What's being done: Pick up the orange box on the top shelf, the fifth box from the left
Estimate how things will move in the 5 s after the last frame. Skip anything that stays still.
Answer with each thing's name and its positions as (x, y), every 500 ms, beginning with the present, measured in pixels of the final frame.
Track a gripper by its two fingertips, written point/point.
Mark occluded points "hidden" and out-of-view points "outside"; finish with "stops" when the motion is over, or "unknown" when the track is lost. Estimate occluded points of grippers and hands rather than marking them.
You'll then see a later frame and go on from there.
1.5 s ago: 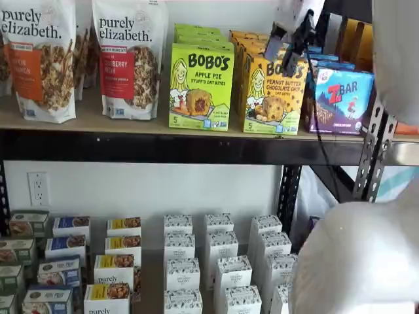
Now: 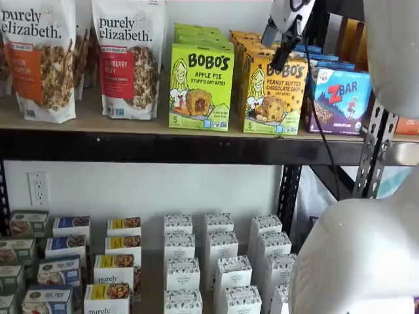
orange Bobo's peanut butter chocolate chip box: (273, 94) (273, 94) (273, 94) (273, 94) (273, 94) (274, 95) (275, 95) (276, 94) (277, 94) (278, 91) (282, 87)
robot gripper: (276, 69)/(266, 45) (280, 78)/(269, 55) (281, 83)/(270, 60) (281, 88)/(270, 65) (278, 90)/(269, 69) (275, 90)/(270, 74) (274, 90)/(270, 76) (274, 89)/(271, 75) (275, 87)/(272, 74) (275, 83)/(272, 70) (281, 76)/(277, 63)

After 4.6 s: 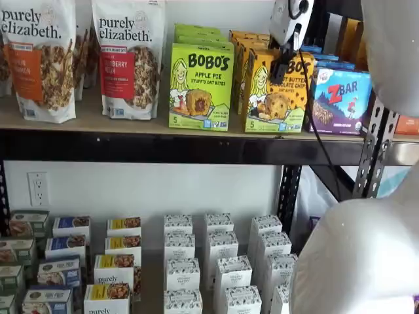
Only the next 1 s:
orange Bobo's peanut butter chocolate chip box: (278, 91) (283, 86) (293, 91)
robot gripper: (276, 82)/(272, 69) (283, 75)/(278, 61) (292, 81)/(286, 66)

